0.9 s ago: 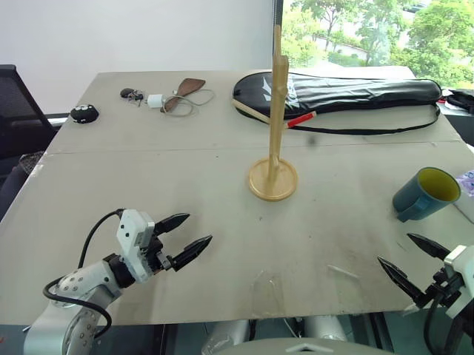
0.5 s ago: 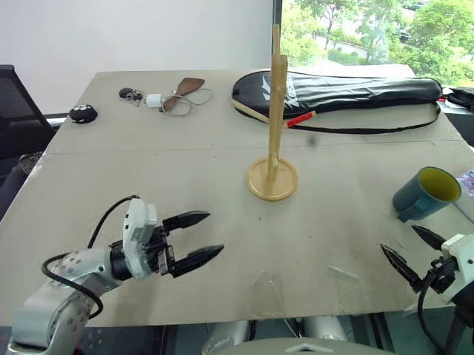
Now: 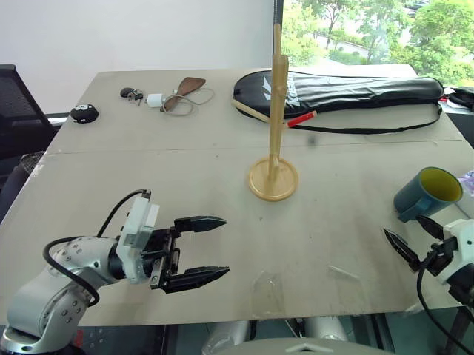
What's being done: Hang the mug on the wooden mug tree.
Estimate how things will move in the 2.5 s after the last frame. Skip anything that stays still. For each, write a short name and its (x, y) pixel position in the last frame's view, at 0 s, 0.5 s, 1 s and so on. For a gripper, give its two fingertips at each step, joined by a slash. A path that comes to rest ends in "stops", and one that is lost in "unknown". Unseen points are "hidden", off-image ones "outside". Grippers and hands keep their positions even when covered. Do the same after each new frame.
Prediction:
blue mug with yellow interior: (427, 194) (400, 159) (374, 124) (343, 101) (320, 111) (298, 122)
left gripper: (227, 221)/(230, 268) (214, 211)/(221, 255) (200, 200)/(212, 242) (191, 197)/(205, 237) (191, 195)/(209, 235) (191, 194)/(213, 234)
right gripper: (383, 228)/(416, 216) (360, 194)/(382, 185) (338, 160)/(349, 153) (314, 137)/(320, 131) (305, 146)/(315, 129) (297, 155)/(310, 128)

